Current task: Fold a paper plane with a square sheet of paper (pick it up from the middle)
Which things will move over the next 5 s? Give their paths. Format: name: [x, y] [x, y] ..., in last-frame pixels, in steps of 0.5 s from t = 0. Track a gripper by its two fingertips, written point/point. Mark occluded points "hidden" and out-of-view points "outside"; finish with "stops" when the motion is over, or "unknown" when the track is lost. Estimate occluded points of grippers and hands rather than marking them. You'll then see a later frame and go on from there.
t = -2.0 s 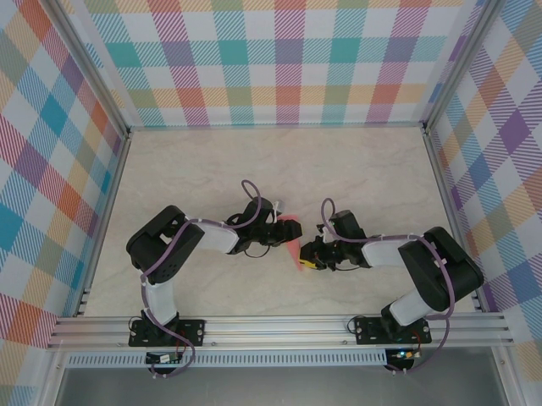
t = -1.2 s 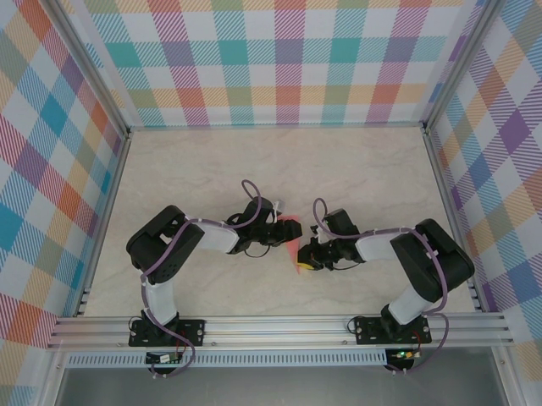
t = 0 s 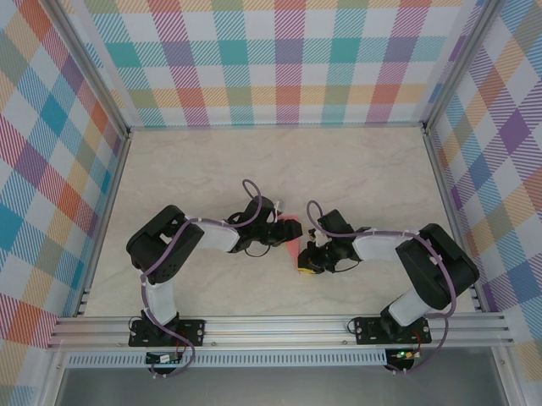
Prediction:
robot's right gripper: [297, 268]/[299, 269] [298, 268]/[302, 269] [302, 270]/[303, 270] [304, 262]/[307, 263] [291, 256]/[293, 257] [296, 265]/[298, 266] [299, 267]/[302, 268] [290, 260]/[292, 261] [295, 268]/[298, 268] [303, 274]/[307, 276] [294, 255]/[297, 257]

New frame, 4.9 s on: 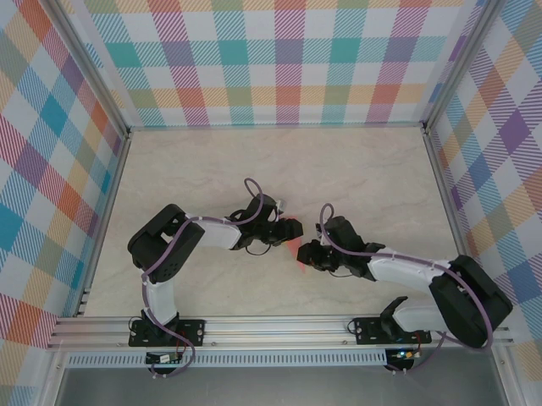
robot's left gripper: [294, 238]/[303, 234] [294, 238]/[303, 234] [294, 238]/[304, 233] [294, 237]/[303, 231] [294, 237]/[303, 231] [294, 237]/[305, 232] [285, 234]/[298, 232] [288, 232]/[300, 229] [285, 231]/[296, 227] [276, 222]/[288, 217] [264, 213]/[275, 207]

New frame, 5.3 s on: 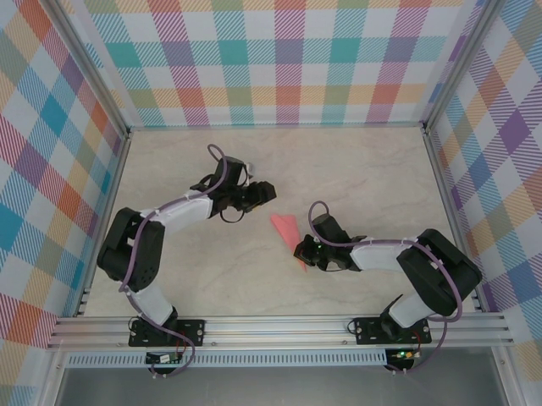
robot's left gripper: [265, 202]/[276, 197] [286, 226]/[298, 222] [280, 225]/[291, 220] [270, 213]/[282, 208] [283, 211]/[294, 207] [289, 231]/[301, 228] stops
robot's right gripper: [296, 256]/[296, 256] [296, 256]/[296, 256] [296, 256]/[296, 256] [296, 256]/[296, 256] [296, 256]/[296, 256] [296, 256]/[296, 256] [295, 256]/[296, 256] [295, 258]/[296, 258] [300, 266]/[301, 267] [314, 277]/[318, 279] [296, 258]/[298, 259]

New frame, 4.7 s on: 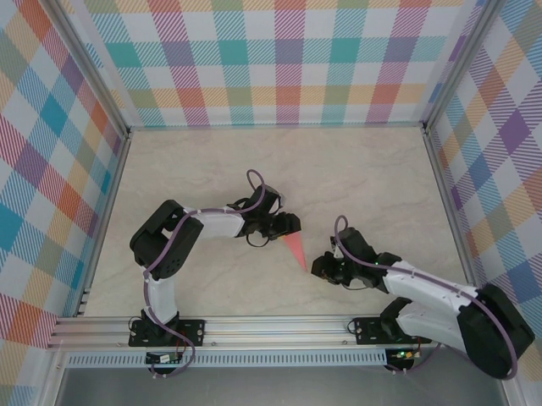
red folded paper: [290, 234] [290, 234] [290, 234] [289, 234] [289, 234] [289, 234] [289, 234] [289, 234] [281, 240] stops
robot's left gripper: [289, 233]/[299, 230] [289, 233]/[299, 230] [287, 232]/[299, 229] [272, 221]/[291, 218] [277, 228]/[297, 226] [266, 236]/[276, 235] [263, 236]/[277, 234] [278, 227]/[291, 224] [267, 236]/[267, 236] stops
robot's right gripper: [311, 271]/[315, 273] [293, 258]/[295, 259] [306, 264]/[309, 266] [323, 245]/[329, 249] [313, 241]/[323, 245] [306, 244]/[316, 249] [296, 236]/[307, 240] [303, 235]/[315, 239] [290, 236]/[304, 240] [281, 238]/[295, 241] [277, 240]/[290, 243]

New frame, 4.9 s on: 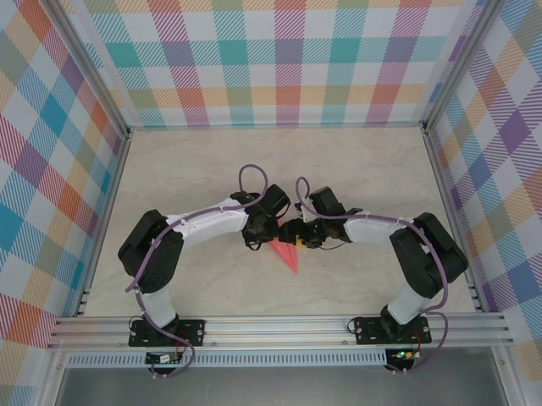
red folded paper: [280, 240] [280, 239] [280, 239] [280, 236] [284, 231] [287, 226] [290, 223] stops
robot's left gripper: [265, 237]/[265, 237] [264, 238]/[264, 238] [266, 237]/[266, 237] [265, 235]/[267, 234] [243, 227]/[250, 224] [225, 236]/[233, 232] [226, 236]/[234, 232] [227, 237]/[234, 233] [226, 237]/[234, 233] [225, 236]/[233, 231] [203, 229]/[231, 218]
robot's right gripper: [277, 239]/[291, 242] [280, 246]/[288, 247] [280, 248]/[288, 249] [282, 247]/[283, 248] [291, 226]/[293, 226] [294, 232]/[296, 232] [292, 234]/[297, 234] [288, 234]/[298, 234] [285, 233]/[299, 233] [284, 220]/[304, 221] [339, 190]/[370, 194]

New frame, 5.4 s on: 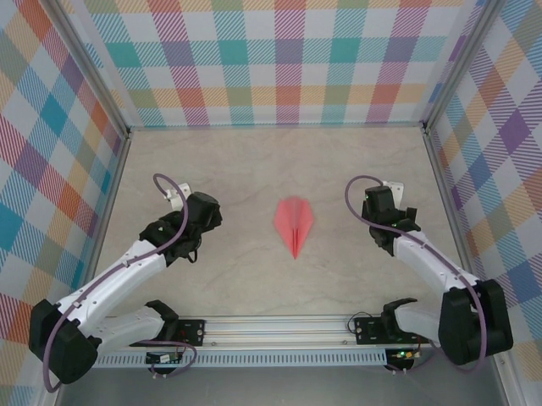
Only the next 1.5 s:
robot's left gripper: [176, 218]/[208, 207] [154, 216]/[185, 205] [162, 207]/[192, 202] [168, 205]/[196, 201]
robot's right gripper: [374, 207]/[404, 211] [352, 199]/[379, 197] [357, 197]/[385, 197] [356, 197]/[384, 196]

